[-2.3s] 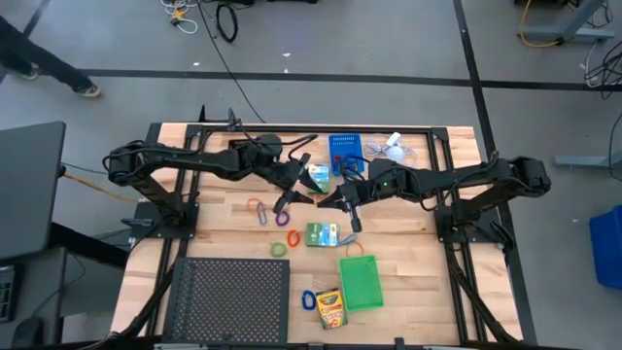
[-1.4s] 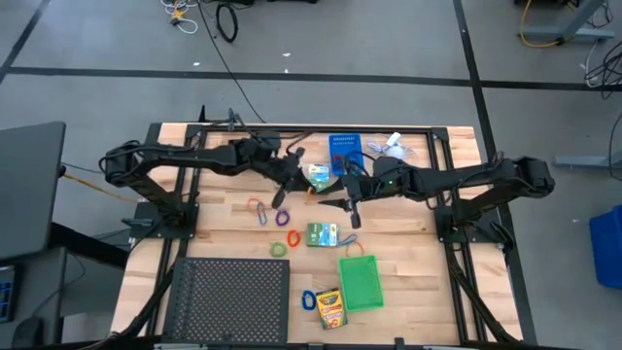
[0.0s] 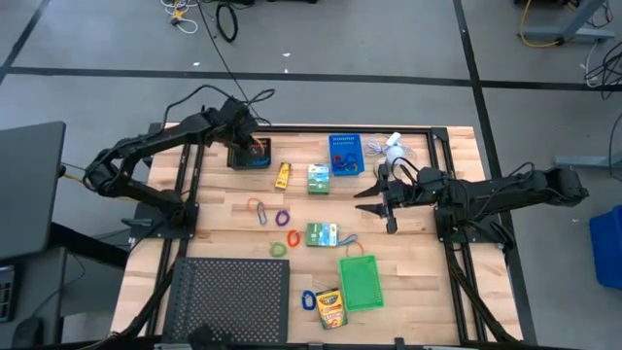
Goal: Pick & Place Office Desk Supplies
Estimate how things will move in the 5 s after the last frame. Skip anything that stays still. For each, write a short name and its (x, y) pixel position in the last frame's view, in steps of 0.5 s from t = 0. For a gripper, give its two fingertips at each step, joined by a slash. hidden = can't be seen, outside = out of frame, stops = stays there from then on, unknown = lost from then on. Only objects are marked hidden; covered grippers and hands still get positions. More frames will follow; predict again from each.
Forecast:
robot's left gripper: (254, 143)/(254, 143) (250, 150)/(251, 151) (248, 147)/(252, 154) (265, 148)/(270, 158) (289, 166)/(285, 179) (305, 187)/(300, 203) (310, 184)/(305, 201) (294, 185)/(290, 202) (272, 179)/(272, 196) (278, 200)/(274, 216) (283, 196)/(282, 212)
robot's right gripper: (355, 206)/(354, 197) (355, 207)/(354, 197) (355, 207)/(354, 197) (355, 206)/(354, 196) (356, 216)/(356, 208) (354, 232)/(353, 223) (352, 231)/(351, 223) (350, 231)/(349, 223) (349, 230)/(348, 222) (351, 234)/(350, 225) (356, 238)/(355, 230)

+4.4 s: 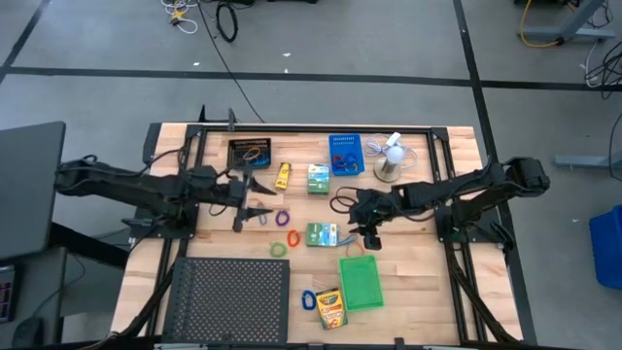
blue rubber band: (348, 240) (348, 240) (348, 240) (347, 239) (346, 232) (339, 220) (312, 201) (298, 184) (296, 173) (297, 170) (295, 168)
robot's left gripper: (277, 196)/(274, 212) (283, 198)/(281, 214) (285, 197)/(283, 213) (285, 198)/(284, 214) (285, 198)/(284, 214) (285, 199)/(283, 214) (284, 194)/(283, 209) (285, 174)/(287, 188) (297, 169)/(299, 183) (299, 168)/(302, 178) (299, 172)/(299, 172)
robot's right gripper: (350, 233)/(348, 224) (356, 237)/(355, 229) (354, 238)/(353, 230) (353, 231)/(353, 230) (351, 220)/(351, 220) (351, 207)/(351, 207) (314, 195)/(314, 195) (300, 173)/(300, 173) (299, 162)/(299, 162) stops

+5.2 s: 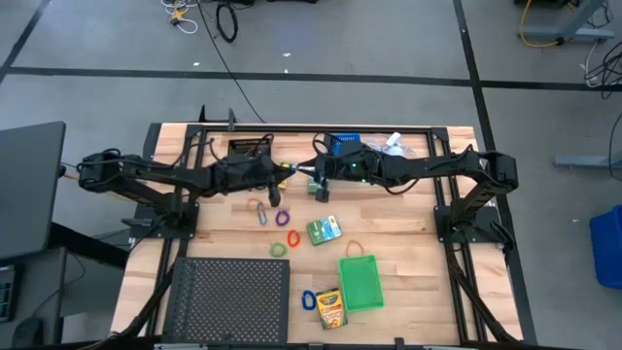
blue rubber band: (294, 167) (273, 153) (257, 148) (256, 148) (254, 150) hidden hidden hidden hidden (249, 156) (249, 156)
robot's left gripper: (295, 170)/(295, 170) (275, 159)/(275, 159) (257, 153)/(257, 153) (258, 156)/(260, 158) (255, 153)/(261, 158) (253, 150)/(263, 161) (246, 148)/(256, 159) (277, 154)/(280, 169) (294, 183)/(290, 202) (290, 188)/(287, 206) (289, 188)/(286, 207)
robot's right gripper: (298, 170)/(298, 165) (301, 189)/(301, 175) (302, 196)/(302, 184) (302, 196)/(302, 184) (302, 196)/(302, 184) (302, 196)/(302, 184) (302, 196)/(301, 184) (309, 204)/(308, 192) (333, 226)/(332, 215) (355, 241)/(355, 230) (355, 246)/(356, 235)

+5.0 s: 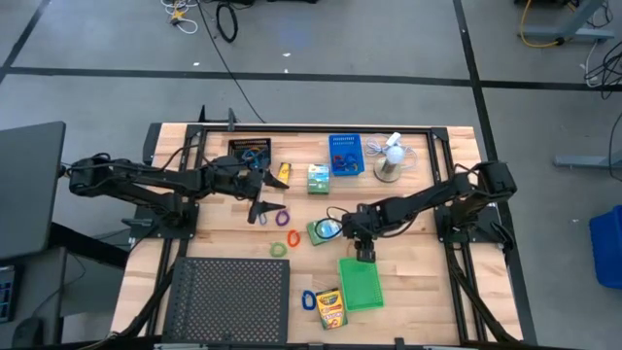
orange rubber band: (355, 250) (355, 250) (356, 249) (360, 248) (363, 248) hidden hidden hidden hidden (322, 189) (315, 179)
robot's left gripper: (289, 188)/(286, 207) (289, 188)/(286, 207) (289, 189)/(286, 207) (289, 189)/(286, 208) (289, 190)/(286, 208) (289, 190)/(286, 208) (289, 190)/(286, 208) (289, 190)/(286, 208) (289, 188)/(287, 206) (297, 181)/(295, 199) (309, 172)/(310, 188)
robot's right gripper: (355, 246)/(356, 235) (355, 239)/(355, 237) (354, 229)/(354, 229) (353, 225)/(353, 225) (367, 241)/(368, 232) (365, 246)/(365, 234) (364, 236)/(364, 236) (360, 221)/(360, 221) (345, 204)/(345, 204) (321, 180)/(321, 180) (319, 173)/(319, 173)

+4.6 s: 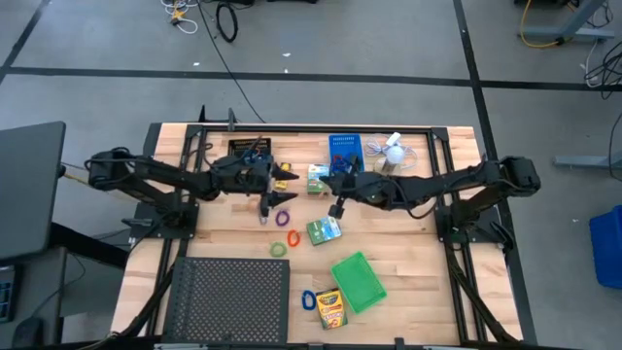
orange rubber band: (322, 189) (313, 176) (312, 173) (312, 172) (312, 172) (304, 170) (280, 163) (260, 156) (254, 153) hidden hidden
robot's left gripper: (299, 178)/(299, 195) (311, 170)/(312, 187) (311, 167)/(314, 182) (312, 171)/(313, 177) (312, 175)/(312, 176) (309, 171)/(309, 171) (281, 156)/(281, 156) (255, 149)/(255, 149) (249, 151)/(249, 151) (251, 152)/(251, 152) (248, 149)/(254, 154)
robot's right gripper: (320, 177)/(320, 177) (319, 172)/(319, 172) (317, 172)/(317, 172) (316, 172)/(316, 172) (315, 173)/(316, 172) (314, 182)/(319, 168) (316, 198)/(318, 184) (316, 209)/(316, 195) stops

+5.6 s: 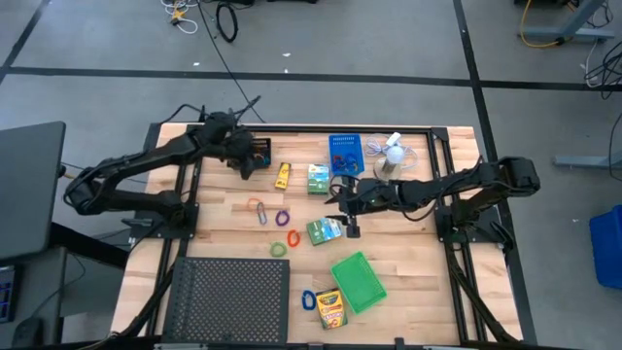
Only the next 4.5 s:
orange rubber band: (254, 205) (254, 205) (254, 205) hidden hidden hidden (254, 198) (255, 179) (256, 161) (257, 150)
robot's left gripper: (266, 153)/(270, 164) (270, 169)/(272, 181) (253, 188)/(259, 198) (252, 193)/(256, 204) (252, 194)/(255, 206) (254, 197)/(255, 205) (255, 201)/(255, 201) (261, 187)/(261, 187) (254, 157)/(254, 157) (248, 149)/(248, 149)
robot's right gripper: (325, 217)/(325, 204) (324, 208)/(324, 195) (329, 203)/(329, 191) (331, 195)/(331, 183) stops

